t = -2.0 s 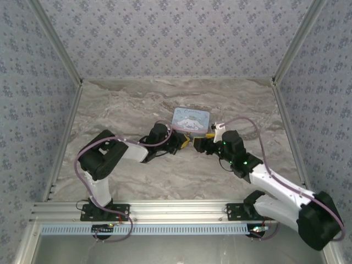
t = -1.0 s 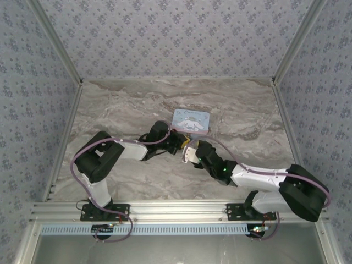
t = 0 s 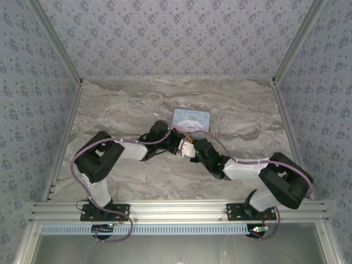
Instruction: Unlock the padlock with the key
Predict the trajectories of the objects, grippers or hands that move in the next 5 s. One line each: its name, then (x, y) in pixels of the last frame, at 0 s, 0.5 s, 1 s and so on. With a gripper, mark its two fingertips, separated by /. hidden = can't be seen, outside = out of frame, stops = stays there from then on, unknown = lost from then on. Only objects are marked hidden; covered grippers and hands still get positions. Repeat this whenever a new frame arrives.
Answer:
light blue cartoon tin box: (191, 124) (191, 124) (190, 123) (190, 123) (190, 123) (192, 124) (193, 125) (193, 125) (189, 128) (186, 132) (183, 133)
small teal padlock: hidden hidden hidden hidden (193, 139) (195, 142) (193, 144) (193, 144) (191, 147) (189, 151) (188, 151)
small silver key: hidden hidden hidden hidden (195, 144) (196, 147) (193, 148) (193, 148) (190, 152) (188, 156) (186, 156)
robot's left gripper: (189, 140)/(189, 140) (189, 139)/(189, 139) (189, 138)/(189, 138) (188, 142)/(190, 137) (176, 142)/(180, 132) (161, 138)/(170, 129) (162, 122)/(175, 115) (166, 125)/(180, 120) (161, 133)/(175, 128) (157, 141)/(170, 134) (157, 142)/(170, 135)
robot's right gripper: (191, 143)/(192, 142) (192, 140)/(192, 140) (191, 140)/(192, 140) (193, 143)/(194, 142) (196, 145)/(196, 145) (198, 148)/(200, 150) (208, 142)/(220, 151) (209, 146)/(222, 153) (201, 148)/(213, 153) (191, 144)/(199, 146) (184, 146)/(191, 146)

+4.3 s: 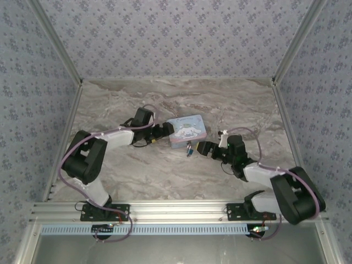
small teal padlock: (190, 151) (188, 151) (187, 151) (186, 152) (186, 152) (192, 148) (203, 145) (207, 154) (200, 173) (195, 177) (192, 175)
small silver key: (188, 156) (187, 156) (186, 156) (183, 156) (183, 156) (186, 155) hidden hidden (199, 184) (195, 183) (191, 181)
robot's left gripper: (159, 138)/(172, 132) (157, 142)/(170, 135) (157, 142)/(170, 135) (157, 142)/(170, 135) (157, 142)/(170, 135) (157, 142)/(171, 135) (157, 142)/(170, 135) (147, 122)/(162, 117) (128, 120)/(145, 115) (124, 122)/(142, 117) (122, 122)/(140, 118)
robot's right gripper: (197, 145)/(207, 148) (186, 145)/(194, 146) (184, 146)/(189, 146) (185, 147)/(188, 147) (188, 148)/(188, 148) (194, 145)/(195, 145) (207, 142)/(208, 142) (213, 145)/(213, 145) (203, 170)/(203, 170) (196, 174)/(196, 174) (190, 164)/(195, 164)

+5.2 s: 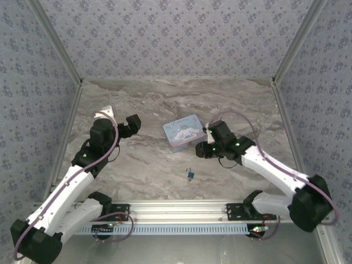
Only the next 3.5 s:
robot's left gripper: (117, 121)/(135, 116) (102, 120)/(123, 116) (98, 123)/(121, 121) (96, 124)/(118, 121) (96, 126)/(118, 123) (97, 131)/(119, 128) (97, 130)/(117, 128) (103, 129)/(121, 129)
robot's right gripper: (197, 151)/(204, 150) (223, 136)/(238, 137) (235, 135)/(256, 137) (240, 140)/(260, 143) (232, 132)/(251, 131) (233, 124)/(252, 124) stops

